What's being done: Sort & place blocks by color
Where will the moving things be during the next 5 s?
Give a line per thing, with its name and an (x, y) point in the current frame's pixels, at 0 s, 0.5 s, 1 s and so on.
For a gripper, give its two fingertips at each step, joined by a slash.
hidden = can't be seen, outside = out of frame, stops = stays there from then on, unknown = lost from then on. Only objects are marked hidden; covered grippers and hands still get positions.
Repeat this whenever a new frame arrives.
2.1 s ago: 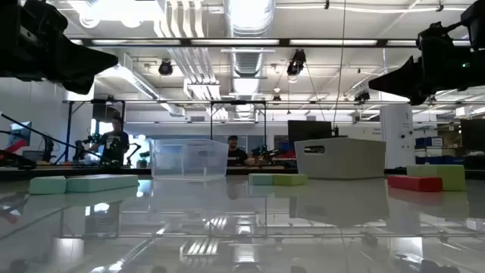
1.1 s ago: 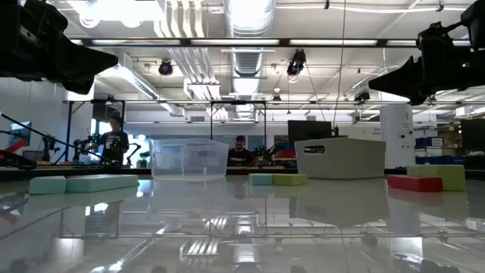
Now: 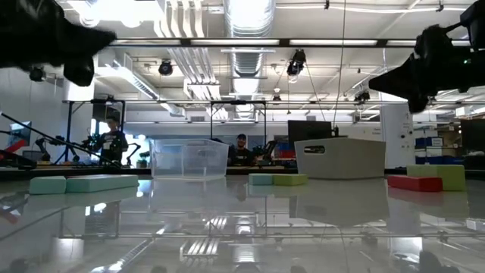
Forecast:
green block: (290, 180) (290, 180) (290, 180) (290, 180) (290, 180) (290, 180) (290, 180) (289, 180) (287, 180) (285, 177) (288, 153)
robot's left gripper: (114, 37)/(113, 37) (108, 7)/(108, 7) outside outside stops
robot's right gripper: (368, 98)/(368, 100) (365, 43)/(364, 46) (333, 24)/(333, 26) (307, 60)/(306, 61) (303, 109)/(302, 109) (281, 130)/(280, 131) (292, 156)/(284, 156) (307, 181)/(293, 177) (302, 181)/(291, 178) (301, 180)/(295, 179) (301, 148)/(298, 150)

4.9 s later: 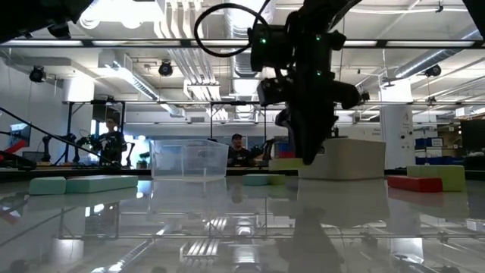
green block: (288, 163) (289, 112) (329, 123) hidden hidden hidden hidden hidden hidden hidden hidden
robot's left gripper: outside outside outside outside outside outside (127, 7)/(127, 7) (161, 26)/(161, 25) (210, 45)/(210, 45) (228, 112)/(229, 112) (245, 147)/(248, 147)
robot's right gripper: (306, 158)/(301, 159) (302, 109)/(307, 112) (333, 121)/(340, 122) (336, 153)/(342, 153) (333, 163)/(341, 162) (329, 133)/(337, 133) (307, 86)/(310, 89) (309, 60)/(310, 61) (321, 48)/(321, 49) (337, 25)/(336, 26) (339, 25)/(338, 26)

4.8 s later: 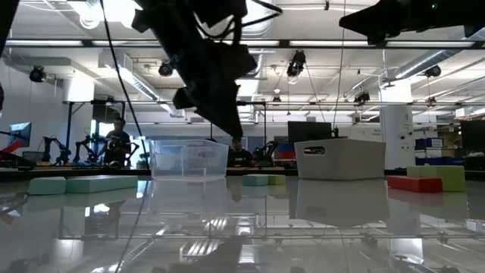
teal block: (255, 180) (255, 180) (255, 180) (246, 155) (237, 130) (213, 103) (197, 128) (197, 152) (196, 167) (195, 172) (195, 172)
robot's left gripper: (237, 136)/(238, 135) (239, 160)/(251, 163) (246, 164)/(263, 166) (244, 180)/(260, 184) (240, 171)/(247, 172) (208, 98)/(207, 97) (191, 129)/(193, 130) (192, 155)/(195, 156) (198, 145)/(204, 146) (208, 88)/(215, 82) (198, 92)/(205, 80)

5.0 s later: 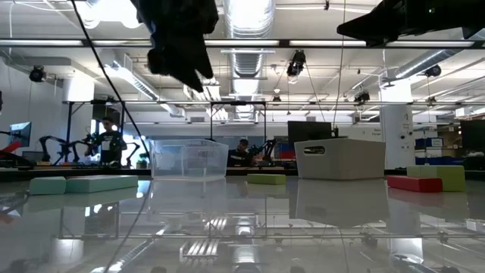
teal block: (102, 183) (102, 183) (102, 183) (102, 183) (110, 183) (119, 183) (129, 184) (129, 184) (144, 168) (200, 104) (195, 113)
robot's left gripper: (198, 92)/(205, 80) (131, 157)/(142, 159) (147, 173)/(158, 174) (111, 172)/(119, 175) (119, 180)/(119, 180) (139, 157)/(141, 157) (137, 165)/(148, 163) (139, 182)/(150, 185) (150, 181)/(155, 183) (213, 100)/(217, 97) (195, 117)/(191, 119)

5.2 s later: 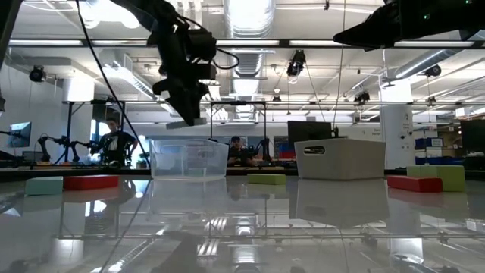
teal block: (186, 124) (187, 141) (186, 156) (184, 171) stops
red block: (91, 182) (91, 182) (91, 182) (91, 182) (91, 182) (91, 182) (91, 182) (91, 182) (91, 182) (91, 182) (87, 165)
robot's left gripper: (195, 124)/(190, 125) (197, 141)/(193, 142) (196, 147)/(189, 149) (206, 111)/(203, 111) (143, 97)/(146, 88) (128, 119)/(135, 112) (108, 139)/(119, 134) (106, 159)/(118, 156) (101, 172)/(114, 172) (90, 164)/(104, 162) (91, 176)/(109, 177)
robot's right gripper: (334, 40)/(333, 41) (334, 40)/(333, 41) (334, 40)/(333, 41) (334, 40)/(333, 41) (331, 43)/(331, 44) (317, 23)/(317, 22) (301, 24)/(302, 24) (302, 29)/(302, 30) (303, 34)/(303, 34) (304, 37)/(304, 38) (304, 40)/(304, 40)

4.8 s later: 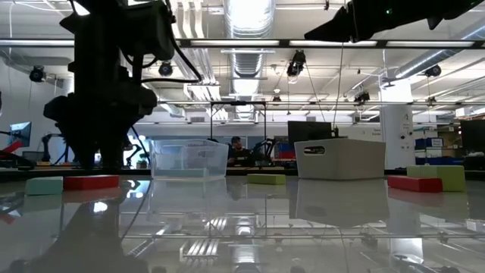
red block: (91, 182) (81, 140) (71, 98) (61, 56) hidden hidden hidden hidden hidden hidden hidden
robot's left gripper: (90, 169)/(109, 168) (95, 182)/(106, 183) (123, 156)/(131, 155) (74, 65)/(68, 54) outside outside outside outside (164, 6)/outside (202, 13)/(194, 5) (195, 28)/(193, 17)
robot's right gripper: (304, 38)/(304, 38) (305, 41)/(305, 41) (305, 41)/(305, 41) (305, 43)/(305, 43) (305, 43)/(305, 43) (305, 43)/(305, 43) (309, 53)/(309, 54) (320, 32)/(319, 34) (324, 13)/(323, 16) (293, 35)/(293, 38) (359, 105)/(360, 106)

